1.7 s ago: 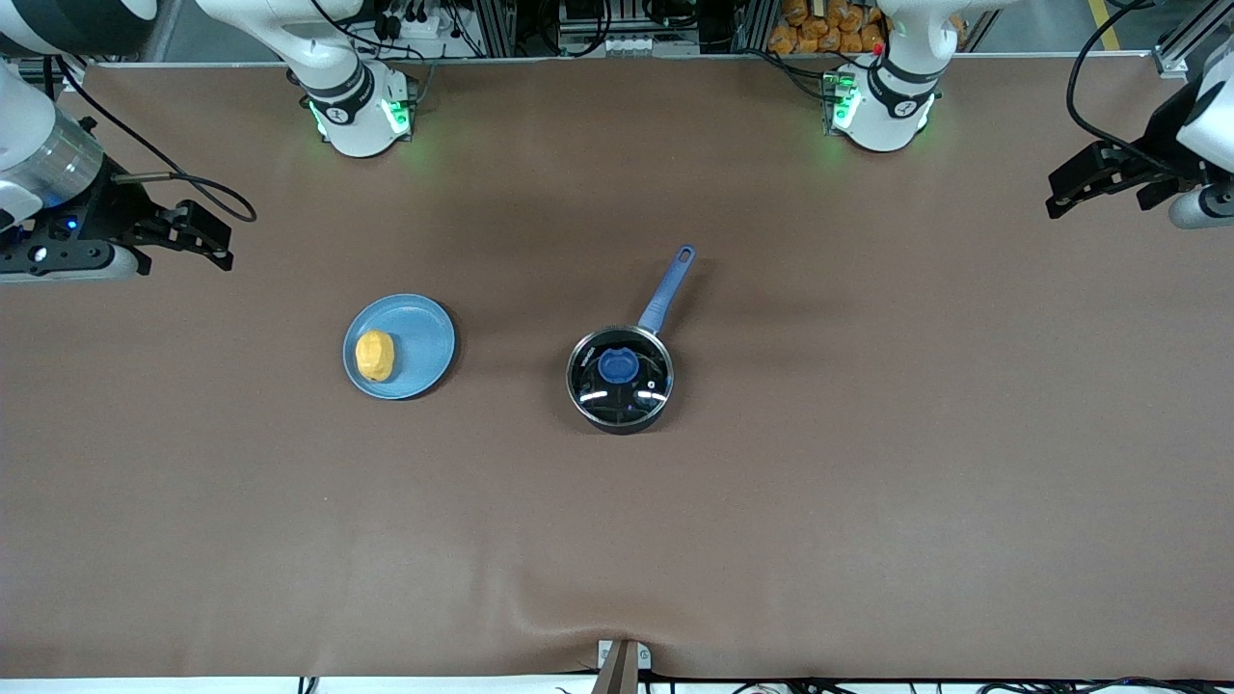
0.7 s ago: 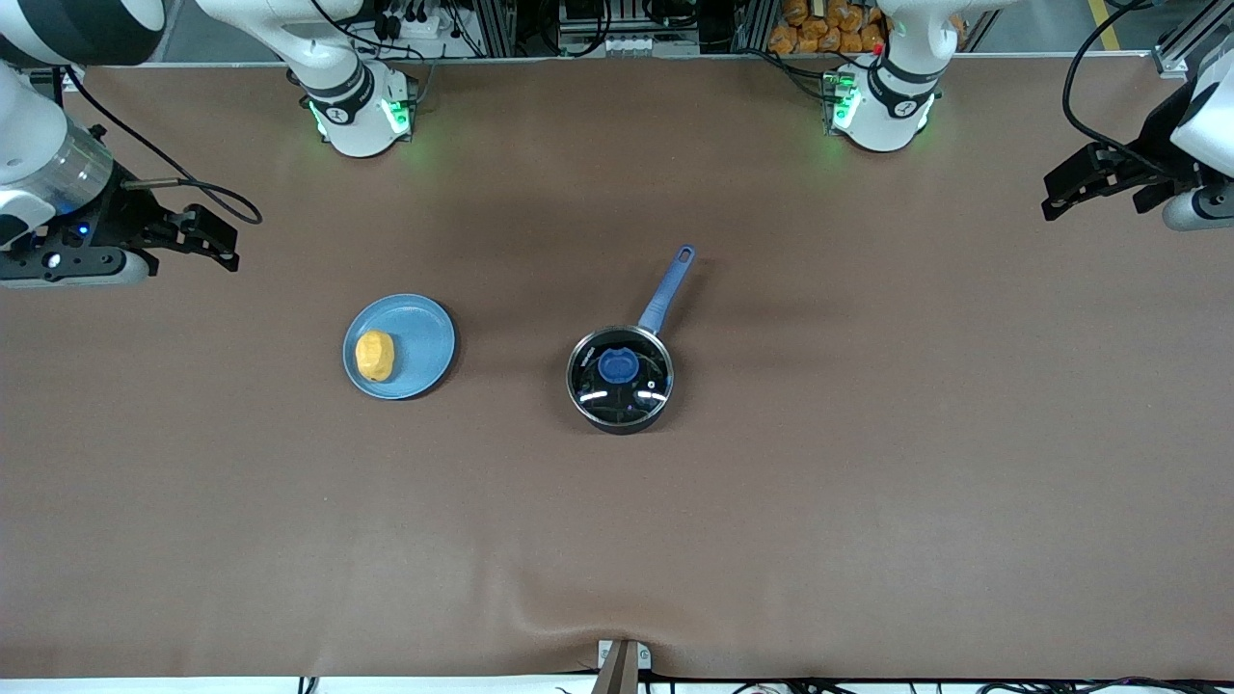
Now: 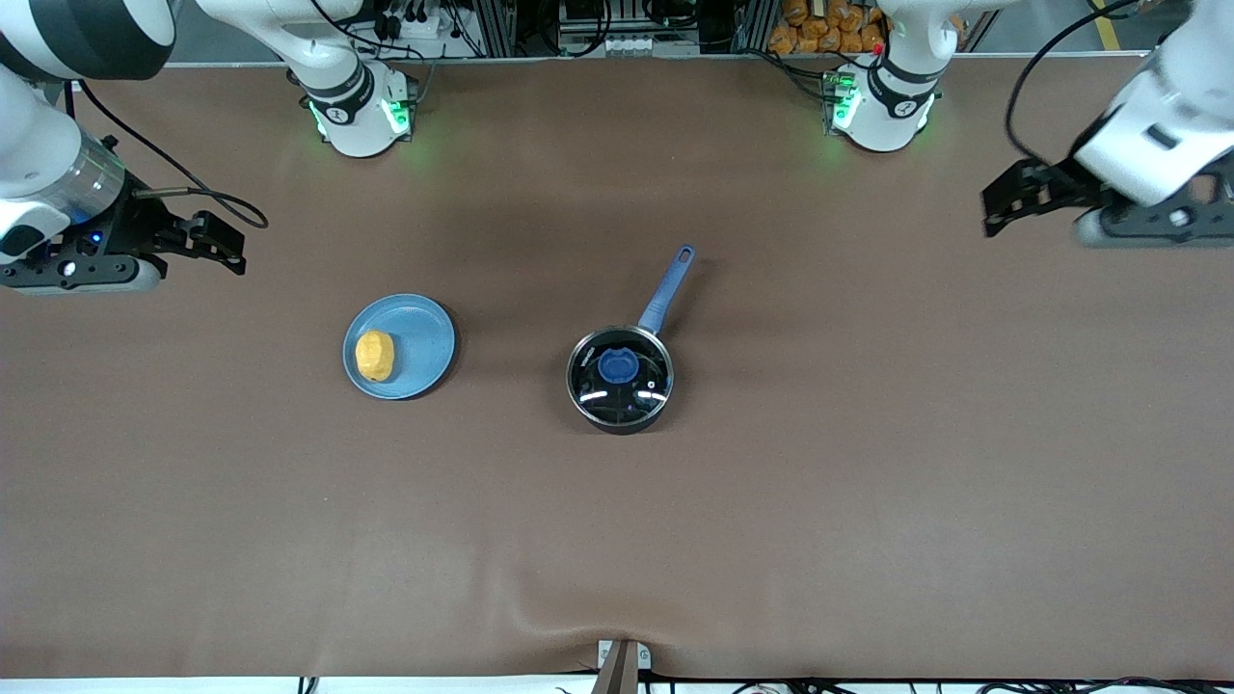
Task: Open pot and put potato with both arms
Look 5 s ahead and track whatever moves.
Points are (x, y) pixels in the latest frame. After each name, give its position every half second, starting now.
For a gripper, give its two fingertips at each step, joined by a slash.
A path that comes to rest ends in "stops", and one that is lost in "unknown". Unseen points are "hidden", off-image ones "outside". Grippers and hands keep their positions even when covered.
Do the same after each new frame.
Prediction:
glass lid with blue knob: (619, 376) (619, 376) (619, 376) (619, 376) (619, 376) (619, 376) (619, 376) (620, 377) (623, 378) (638, 378) (722, 379)
robot's left gripper: (989, 232)/(1072, 232) (839, 269)/(913, 276) (702, 298)/(767, 298) (629, 297)/(689, 293) (598, 327)/(656, 324) (590, 341)/(648, 345) (588, 352)/(643, 358) (596, 364)/(651, 369) (599, 367)/(645, 370) (599, 366)/(638, 367) (695, 367)/(741, 363)
robot's right gripper: (169, 272)/(241, 268) (168, 273)/(240, 269) (170, 274)/(242, 270) (183, 285)/(252, 281) (200, 293)/(267, 289) (224, 300)/(285, 297) (233, 303)/(293, 301) (257, 312)/(313, 310) (295, 329)/(348, 326) (320, 337)/(370, 334) (341, 337)/(390, 333)

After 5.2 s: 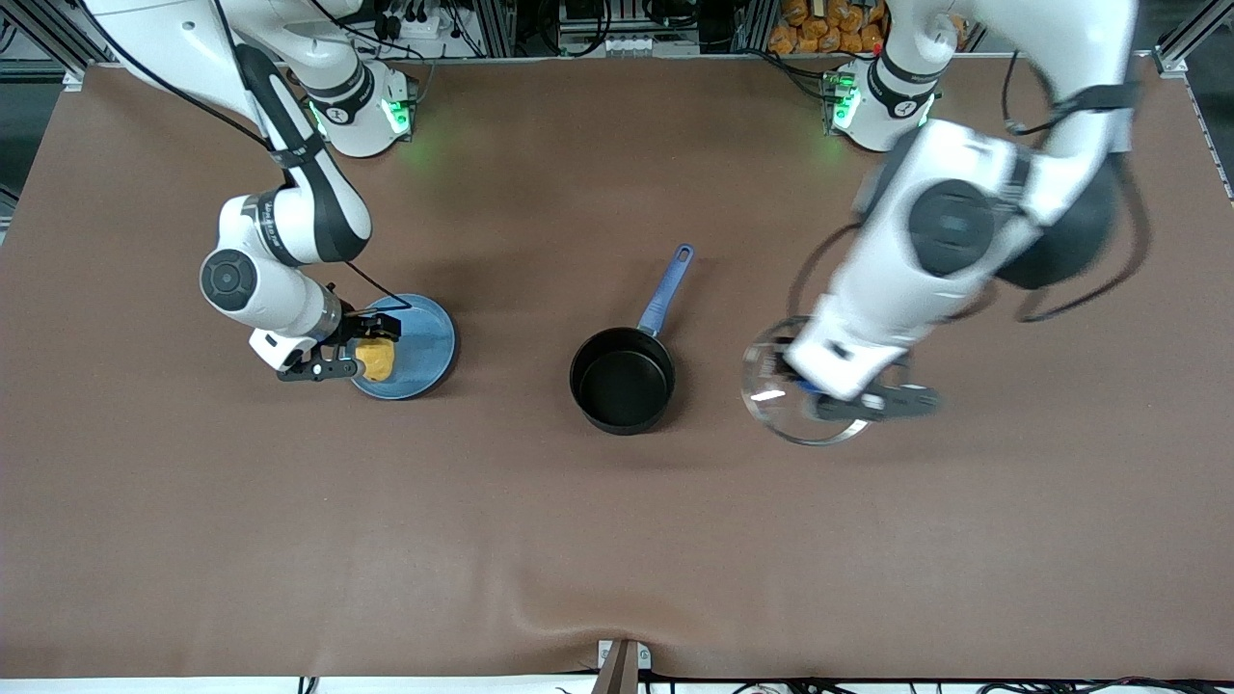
yellow potato: (374, 355) (376, 357) (380, 357) (363, 353) (359, 342) (424, 339) (524, 353) (584, 372) (610, 390) stops
glass lid with blue knob: (804, 382) (905, 393) (874, 391) (864, 395) stops
robot's left gripper: (792, 376)/(840, 373) (895, 393)/(938, 390) (863, 389)/(900, 387) (853, 389)/(888, 387) (844, 386)/(889, 384) (870, 375)/(928, 373) (905, 365)/(971, 361) (954, 319)/(1028, 314) (982, 303)/(1060, 297) (990, 286)/(1070, 280) (991, 276)/(1072, 270)
robot's right gripper: (345, 340)/(393, 336) (354, 345)/(400, 341) (365, 347)/(393, 345) (349, 341)/(378, 338) (342, 329)/(375, 323) (408, 323)/(444, 319) (513, 339)/(547, 338) (576, 359)/(609, 357) (599, 376)/(630, 374) stops

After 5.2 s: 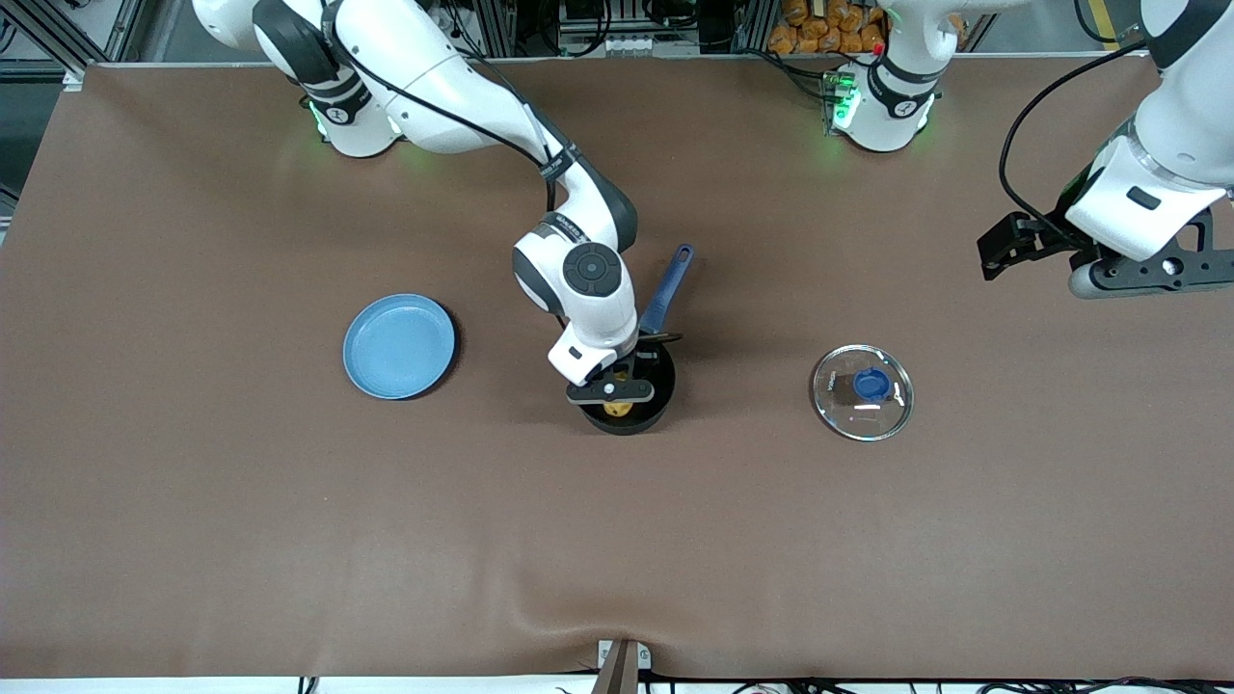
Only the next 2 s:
robot's left gripper: (988, 274)/(1069, 268) (1000, 274)/(1083, 270) (1035, 271)/(1120, 265) (1057, 253)/(1145, 249) (1061, 238)/(1148, 234)
robot's right gripper: (603, 382)/(634, 381) (600, 386)/(636, 385) (556, 384)/(596, 386) (403, 316)/(475, 318) (160, 259)/(241, 250)

